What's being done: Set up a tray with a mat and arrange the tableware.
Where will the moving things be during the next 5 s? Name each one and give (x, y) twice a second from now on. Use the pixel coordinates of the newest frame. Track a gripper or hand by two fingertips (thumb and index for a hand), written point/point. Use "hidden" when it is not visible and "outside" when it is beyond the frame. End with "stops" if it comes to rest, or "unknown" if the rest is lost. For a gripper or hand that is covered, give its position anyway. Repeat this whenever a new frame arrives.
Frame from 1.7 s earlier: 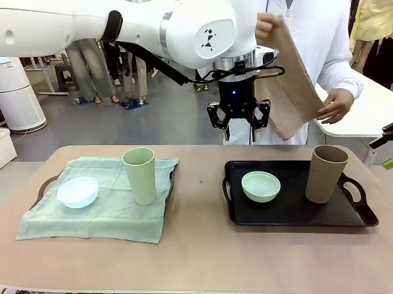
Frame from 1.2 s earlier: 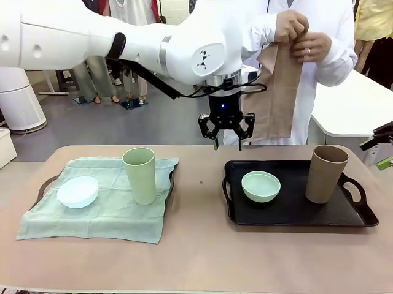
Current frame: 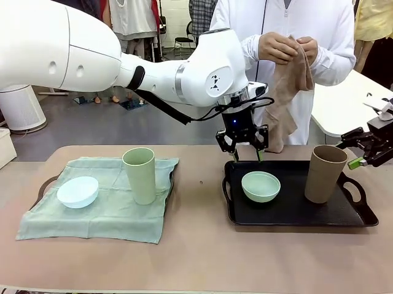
light green bowl: (261, 186) (261, 186) (261, 186) (260, 186) (260, 186) (262, 187) (262, 187) (262, 187) (263, 187) (265, 185) (270, 176)
tall brown cup: (325, 174) (320, 173) (319, 173) (318, 172) (316, 172) (314, 172) (313, 171) (310, 171) (307, 169) (308, 168) (318, 161)
tan cloth mat: (287, 93) (286, 95) (281, 94) (284, 87) (288, 85) (288, 89) (286, 96) (284, 94) (286, 93) (290, 91) (294, 101)
hand on the left: (297, 43)/(300, 48) (298, 43)/(302, 48) (278, 42)/(281, 47) (246, 37)/(251, 43) (247, 24)/(253, 30) (269, 7)/(274, 13) (295, 21)/(298, 29) (299, 33)/(302, 41) (282, 54)/(285, 61) (252, 66)/(256, 74) (233, 73)/(237, 81)
hand on the right: (297, 40)/(300, 47) (296, 40)/(300, 47) (309, 42)/(308, 49) (342, 39)/(337, 47) (356, 45)/(351, 54) (354, 58)/(349, 69) (324, 58)/(320, 67) (302, 35)/(298, 43) (316, 21)/(312, 31) (341, 23)/(337, 34) (356, 57)/(354, 67)
robot's left gripper: (259, 160)/(238, 161) (261, 175)/(240, 175) (261, 175)/(241, 175) (263, 177)/(242, 178) (260, 180)/(240, 180) (263, 176)/(243, 176) (258, 180)/(237, 180) (250, 185)/(241, 184) (249, 185)/(242, 184) (246, 185)/(245, 185) (254, 167)/(253, 167)
robot's right gripper: (333, 153)/(349, 167) (322, 161)/(337, 174) (317, 167)/(333, 180) (308, 171)/(324, 184) (303, 173)/(319, 186) (302, 173)/(318, 186) (301, 173)/(317, 186) (297, 173)/(310, 185) (296, 172)/(308, 184) (298, 178)/(301, 180) (308, 161)/(322, 174)

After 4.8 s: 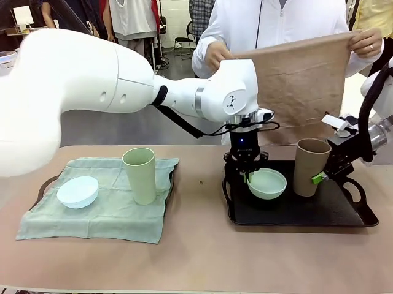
light green bowl: (267, 183) (274, 166) (282, 149) (287, 136) (287, 136) (287, 136) (287, 136) (287, 136) (281, 147) (274, 161) (268, 174)
tall brown cup: (311, 167) (330, 154) (348, 141) (364, 130) (364, 129) (364, 129) (364, 129) (364, 129) (355, 140) (345, 153) (335, 165)
tan cloth mat: (293, 88) (295, 121) (296, 155) (298, 187) (301, 201) stops
hand on the left: (232, 55)/(236, 61) (234, 102)/(238, 111) (236, 149)/(239, 161) (239, 191)/(240, 206) (233, 188)/(232, 208) (219, 127)/(225, 135) (224, 110)/(229, 115) (225, 135)/(223, 142) (223, 142)/(220, 149) (221, 143)/(218, 150) (218, 143)/(216, 151)
hand on the right: (354, 36)/(349, 45) (357, 90)/(361, 102) (360, 144)/(372, 158) (364, 193)/(377, 207) (366, 193)/(372, 203) (332, 122)/(332, 126) (305, 98)/(306, 102) (309, 133)/(311, 139) (306, 142)/(309, 148) (301, 142)/(304, 148) (296, 142)/(300, 148)
robot's left gripper: (248, 181)/(247, 181) (263, 140)/(261, 140) (264, 133)/(263, 133) (264, 134)/(262, 134) (264, 134)/(262, 134) (264, 134)/(262, 134) (264, 134)/(262, 134) (264, 134)/(263, 134) (261, 138)/(260, 138) (249, 168)/(247, 168) (248, 173)/(247, 173)
robot's right gripper: (299, 170)/(312, 182) (332, 140)/(349, 156) (348, 131)/(366, 149) (345, 134)/(363, 152) (345, 133)/(364, 151) (345, 133)/(364, 151) (345, 133)/(364, 151) (345, 133)/(364, 151) (344, 136)/(362, 154) (321, 164)/(339, 182) (318, 168)/(336, 185)

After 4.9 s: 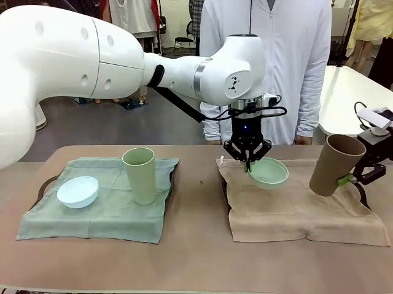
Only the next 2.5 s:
light green bowl: (268, 173) (267, 179) (267, 186) stops
tall brown cup: (336, 164) (329, 169) (322, 174) (319, 176) stops
hand on the left: (219, 143)/(216, 151) (216, 143)/(213, 151) (212, 143)/(210, 151) (209, 144)/(206, 151) (203, 144)/(200, 151) (200, 143)/(197, 151)
robot's left gripper: (248, 171)/(247, 171) (251, 183)/(247, 183) (255, 183)/(243, 182) (251, 177)/(232, 175) (240, 147)/(219, 144) (232, 138)/(211, 132)
robot's right gripper: (319, 166)/(337, 183) (308, 176)/(326, 194) (310, 175)/(328, 192) (333, 175)/(349, 189) (384, 153)/(390, 162) outside

